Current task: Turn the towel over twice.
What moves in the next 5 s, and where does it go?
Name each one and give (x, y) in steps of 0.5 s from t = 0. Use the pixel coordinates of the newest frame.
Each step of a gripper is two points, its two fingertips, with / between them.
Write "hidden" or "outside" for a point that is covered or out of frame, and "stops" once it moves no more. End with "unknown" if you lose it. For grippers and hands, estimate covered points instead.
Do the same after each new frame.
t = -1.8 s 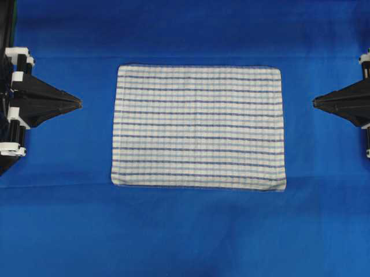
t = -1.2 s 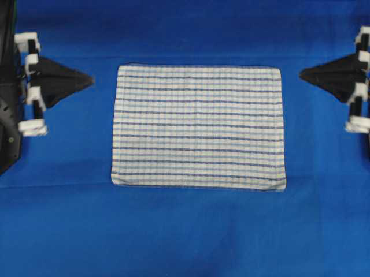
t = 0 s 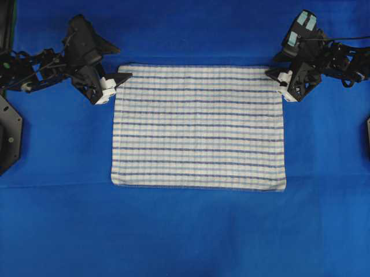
blue-striped white towel: (198, 127) (198, 127) (199, 119) (201, 75) (198, 31) (198, 16) (198, 49) (201, 84) (202, 105) (202, 121) (202, 123)
robot's left gripper: (122, 47)/(135, 75) (125, 66)/(127, 69) (126, 59)/(127, 62) (125, 11)/(127, 15) outside outside (97, 23)/(99, 28) (111, 110)/(111, 114) (116, 158)/(116, 162) (121, 169)/(120, 173) (124, 162)/(120, 181)
robot's right gripper: (265, 80)/(278, 55) (269, 71)/(274, 62) (268, 67)/(273, 58) (278, 16)/(284, 6) outside outside (300, 38)/(304, 25) (294, 127)/(295, 114) (284, 175)/(284, 163) (283, 182)/(282, 170) (281, 180)/(281, 164)

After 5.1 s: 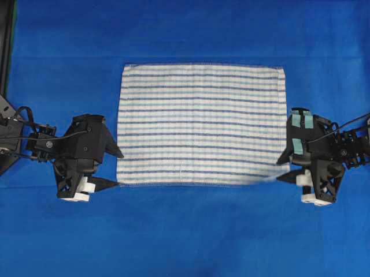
blue-striped white towel: (202, 125) (203, 126) (203, 126) (203, 126) (203, 126) (203, 126) (203, 125) (202, 124) (199, 79) (200, 28) (199, 48)
robot's left gripper: (126, 157)/(121, 187) (133, 141)/(128, 175) (120, 110)/(115, 148) (128, 81)/(129, 117) (134, 52)/(143, 80) (133, 55)/(143, 80) (134, 69)/(135, 72) (132, 67)/(133, 70) (133, 21)/(135, 24) outside outside
robot's right gripper: (280, 186)/(279, 158) (281, 174)/(278, 135) (294, 141)/(292, 98) (276, 113)/(282, 76) (263, 74)/(277, 45) (265, 76)/(278, 50) (269, 68)/(273, 60) (269, 65)/(273, 57) (267, 16)/(273, 8) outside outside

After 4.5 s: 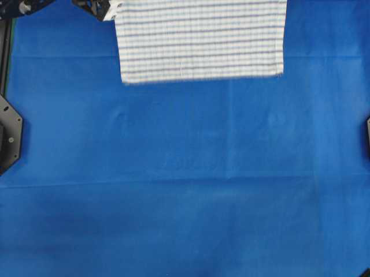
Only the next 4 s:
blue-striped white towel: (200, 28) (199, 48) (199, 68) (197, 92) (196, 113) (195, 128) (195, 130) stops
robot's left gripper: outside outside (122, 24)/(123, 28) (126, 119)/(126, 124) (133, 164)/(132, 168) (130, 178)/(129, 182) (129, 176)/(127, 180) (132, 156)/(122, 191) (114, 110)/(108, 151)
robot's right gripper: outside outside (294, 25)/(299, 11) (291, 122)/(292, 110) (280, 174)/(280, 163) (274, 184)/(275, 173) (270, 198)/(270, 163) (266, 191)/(266, 155) (286, 139)/(288, 98)

